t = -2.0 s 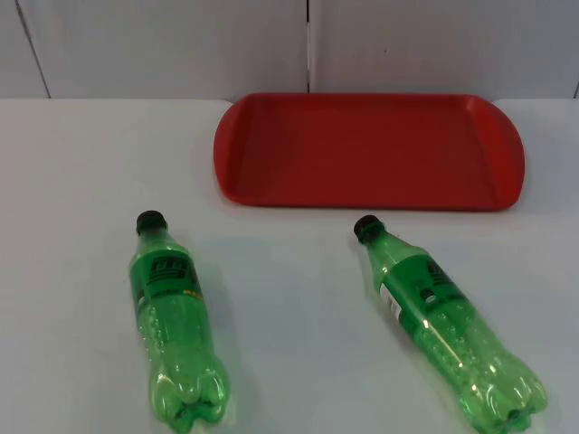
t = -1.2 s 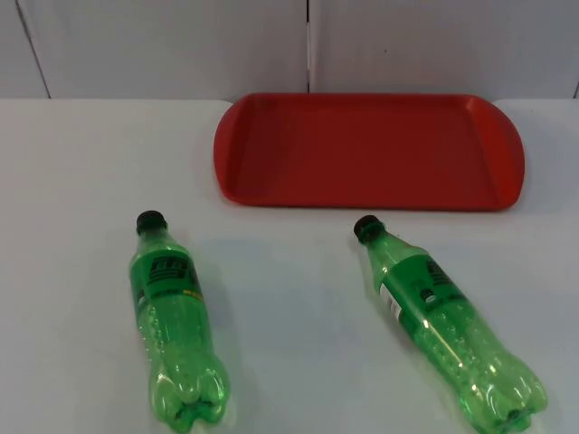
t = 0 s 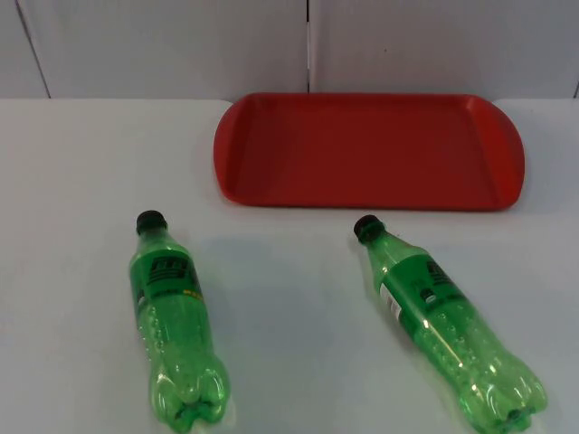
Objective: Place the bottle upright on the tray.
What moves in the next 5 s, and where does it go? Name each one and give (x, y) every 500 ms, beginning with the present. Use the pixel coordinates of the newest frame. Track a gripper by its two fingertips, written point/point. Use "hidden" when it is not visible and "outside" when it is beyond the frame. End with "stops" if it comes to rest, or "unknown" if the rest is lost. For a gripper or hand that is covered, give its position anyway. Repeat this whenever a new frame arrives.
robot's left gripper: outside outside outside/(28, 134) (38, 244)/(147, 209) (92, 242)/(198, 222) (117, 275)/(213, 254) (136, 309)/(225, 290) (134, 305)/(220, 285) (139, 308)/(222, 290) (153, 306)/(207, 298) (157, 298)/(202, 291)

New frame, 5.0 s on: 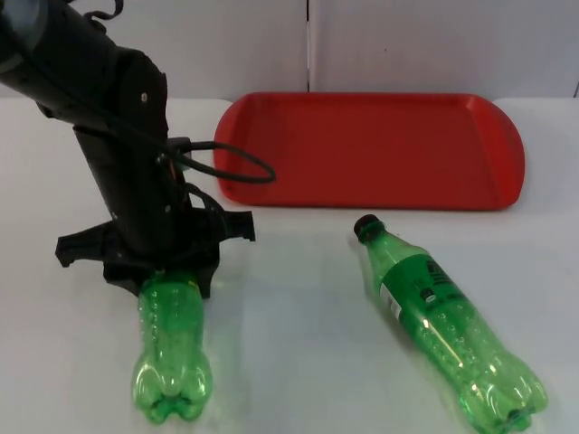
green plastic soda bottle: (171, 318) (196, 172) (225, 27) (263, 12) (297, 14) (319, 35) (325, 61) (321, 78) (320, 82) stops
robot's left gripper: (157, 298)/(202, 291) (188, 145)/(232, 135) outside outside outside outside (326, 18)/(358, 26) (320, 33)/(351, 42) (319, 46)/(350, 55) (314, 45)/(357, 58) (308, 49)/(363, 65)

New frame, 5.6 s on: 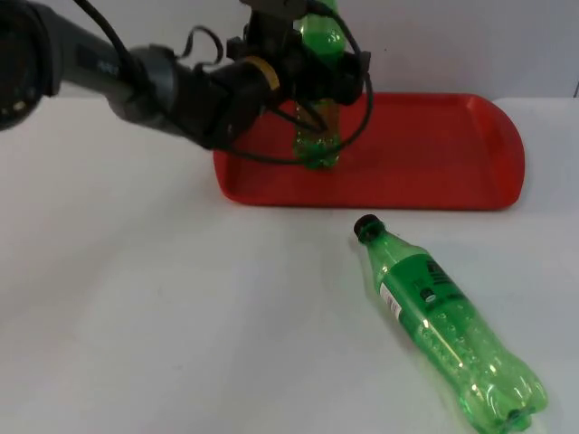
green plastic soda bottle: (318, 82) (313, 83) (300, 85) (298, 84) (304, 87) (308, 89) stops
robot's left gripper: (300, 43)/(358, 60) (276, 61)/(335, 75) (258, 76)/(319, 89) (247, 75)/(309, 89) (261, 87)/(324, 104) (241, 113)/(305, 133) (224, 102)/(292, 124) (204, 55)/(281, 74) (162, 80)/(249, 95) (118, 79)/(213, 96) (46, 66)/(153, 83)

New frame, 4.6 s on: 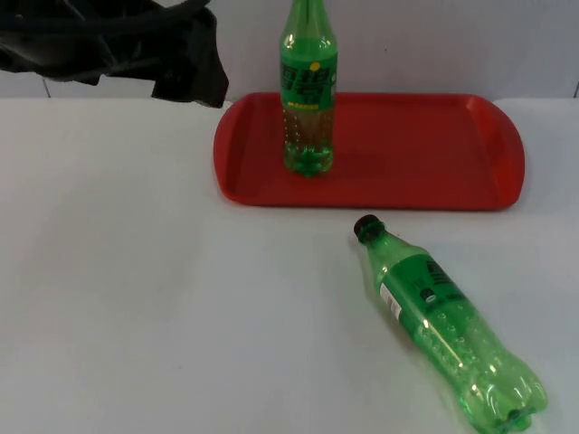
robot's left gripper: (104, 77)/(202, 94) (23, 65)/(132, 82) outside/(13, 100) outside stops

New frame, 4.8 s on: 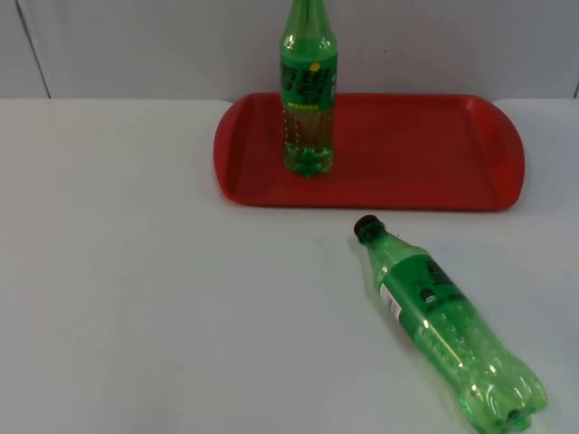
robot's right gripper: outside outside outside (462, 149)/(540, 130) (393, 236)/(467, 210) (375, 283)/(446, 257) (378, 305)/(449, 280) (372, 300)/(443, 276) (385, 308)/(439, 287) (393, 307)/(435, 291) (390, 287)/(433, 272)

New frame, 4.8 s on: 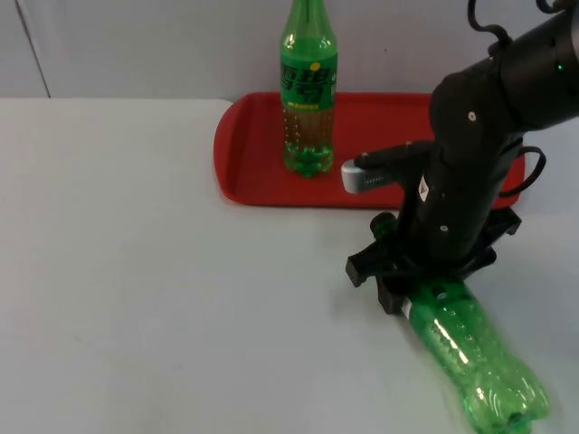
green plastic soda bottle: (457, 330) (450, 311) (442, 306) (434, 296) (413, 136) (451, 69) (454, 49) (444, 42) (417, 60) (410, 76) (409, 81)
robot's right gripper: (392, 305)/(435, 290) (389, 280)/(433, 265) (382, 273)/(425, 259) (376, 260)/(419, 246) (379, 105)/(428, 93) (415, 4)/outside outside outside (397, 21)/(437, 10) (389, 53)/(425, 42) (390, 52)/(427, 41)

